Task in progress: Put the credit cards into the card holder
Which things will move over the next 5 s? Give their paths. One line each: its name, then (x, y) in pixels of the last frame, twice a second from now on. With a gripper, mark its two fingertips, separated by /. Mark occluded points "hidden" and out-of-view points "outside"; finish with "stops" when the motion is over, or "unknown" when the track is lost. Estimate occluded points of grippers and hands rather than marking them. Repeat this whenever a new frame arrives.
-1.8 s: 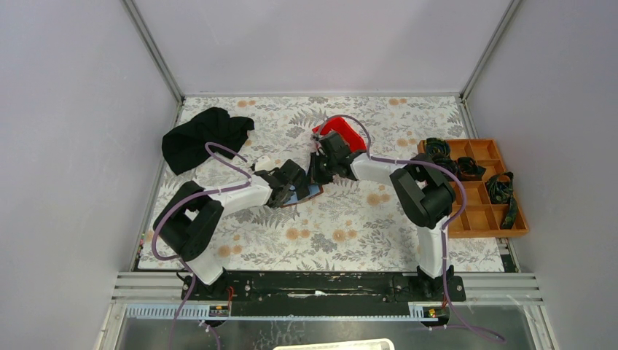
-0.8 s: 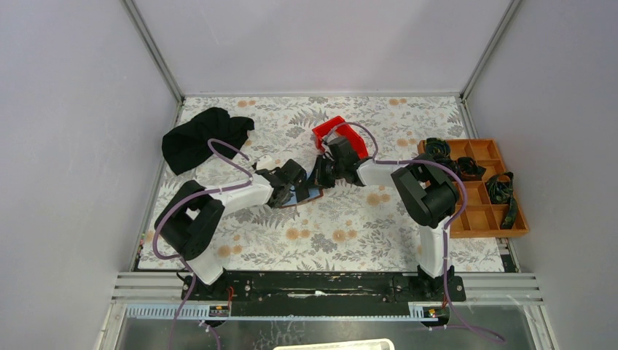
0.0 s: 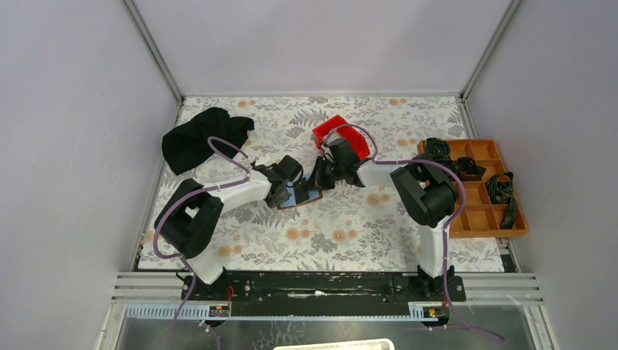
black credit card: (300, 191) (304, 191) (305, 191) (305, 190) (305, 189) (305, 187) (304, 186) (302, 184) (298, 182) (296, 181) (294, 180)
robot's left gripper: (274, 203)/(277, 201) (274, 204)/(277, 202) (274, 203)/(277, 202) (269, 200)/(274, 198) (283, 186)/(288, 184) (292, 197)/(296, 194) (291, 195)/(295, 192) (292, 188)/(296, 185) (288, 184)/(292, 180) stops
robot's right gripper: (305, 188)/(305, 188) (309, 189)/(309, 189) (309, 188)/(309, 188) (309, 187)/(309, 187) (310, 186)/(310, 186) (309, 185)/(309, 185) (308, 183)/(308, 183) (306, 181)/(306, 181) (302, 179)/(302, 179) (300, 177)/(300, 177) (297, 178)/(297, 178)

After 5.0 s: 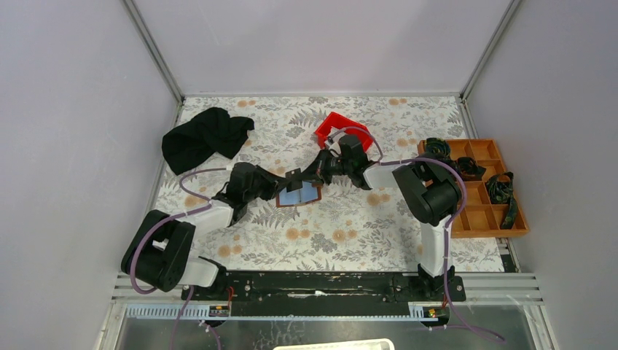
black credit card: (294, 180) (294, 180) (293, 184) (292, 191) (294, 191) (297, 190) (298, 189) (299, 188) (301, 188) (303, 188) (305, 189)
robot's left gripper: (288, 181)/(289, 179) (288, 179)/(288, 179) (287, 180)/(287, 180) (286, 188)/(286, 188) (290, 187)/(290, 187) (292, 187)/(292, 187) (293, 184)/(293, 184) (293, 184)/(293, 184) (295, 186)/(295, 186) (297, 188)/(297, 188) (300, 188)/(300, 188)
robot's right gripper: (297, 178)/(297, 178) (298, 179)/(298, 179) (297, 183)/(300, 186) (305, 188)/(309, 191) (314, 192)/(316, 193) stops

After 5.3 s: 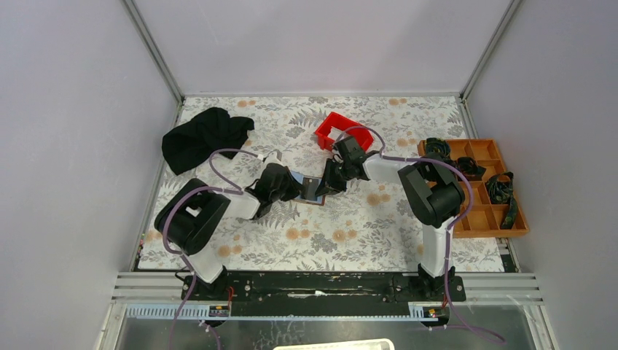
robot's left gripper: (303, 187)/(303, 187) (307, 186)/(308, 186) (306, 189)/(308, 189) (306, 190)/(310, 189) (308, 189)/(312, 187) (311, 189)/(315, 188) (311, 191)/(314, 190) (303, 190)/(308, 188) (288, 197)/(294, 195) (280, 199)/(286, 197) (282, 190)/(290, 186)
robot's right gripper: (317, 193)/(318, 193) (319, 191)/(322, 192) (329, 185)/(332, 185) (333, 183)/(336, 183) (330, 185)/(334, 184) (330, 186)/(333, 185) (330, 187)/(333, 186) (328, 189)/(332, 188) (328, 184)/(335, 182) (324, 126)/(339, 124) (336, 120)/(350, 118)

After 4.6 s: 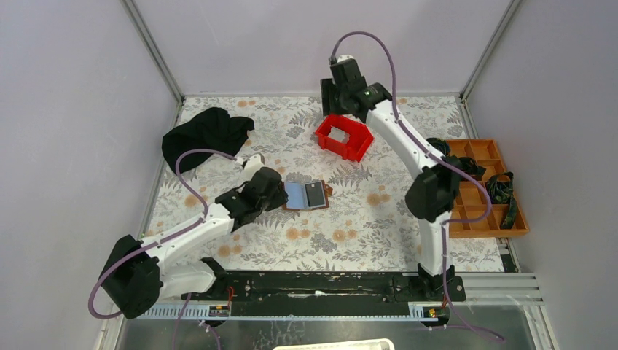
robot's left gripper: (280, 197)/(287, 194) (283, 189)/(291, 186) (293, 171)/(300, 166) (301, 164)/(308, 161) (299, 162)/(305, 158) (304, 157)/(310, 153) (308, 157)/(314, 153) (308, 153)/(314, 149) (306, 155)/(312, 152) stops
robot's right gripper: (326, 110)/(342, 108) (337, 128)/(351, 125) (343, 127)/(357, 124) (352, 121)/(366, 118) (344, 120)/(357, 116) (346, 117)/(359, 114) (349, 127)/(359, 124) (354, 144)/(362, 142) (356, 132)/(369, 130) (337, 122)/(349, 118) (331, 129)/(342, 126)

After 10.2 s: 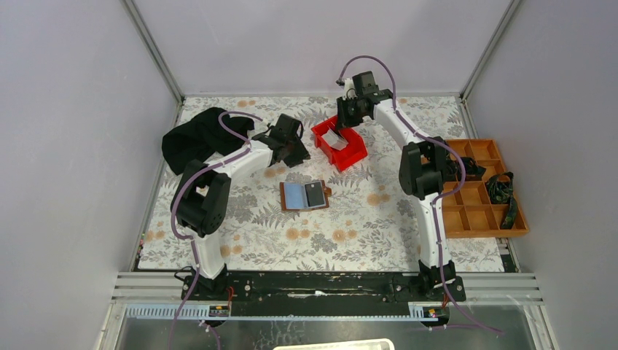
gold credit card: hidden hidden (346, 131) (343, 127) hidden hidden hidden hidden (310, 158) (309, 150) (308, 145)
robot's left gripper: (301, 159)/(306, 155) (301, 159)/(306, 155) (297, 153)/(303, 149) (291, 145)/(299, 139) (293, 147)/(303, 131) (303, 164)/(309, 142) (306, 161)/(309, 139) (309, 160)/(309, 147) (310, 153)/(310, 153) (309, 149)/(309, 149) (305, 147)/(305, 147)
robot's right gripper: (336, 129)/(336, 128) (336, 129)/(336, 129) (346, 127)/(346, 127) (349, 115)/(349, 115) (327, 148)/(327, 148) (320, 155)/(320, 155) (314, 161)/(314, 161) (307, 166)/(307, 166) (308, 165)/(308, 165) (310, 172)/(317, 161) (312, 172)/(324, 162)

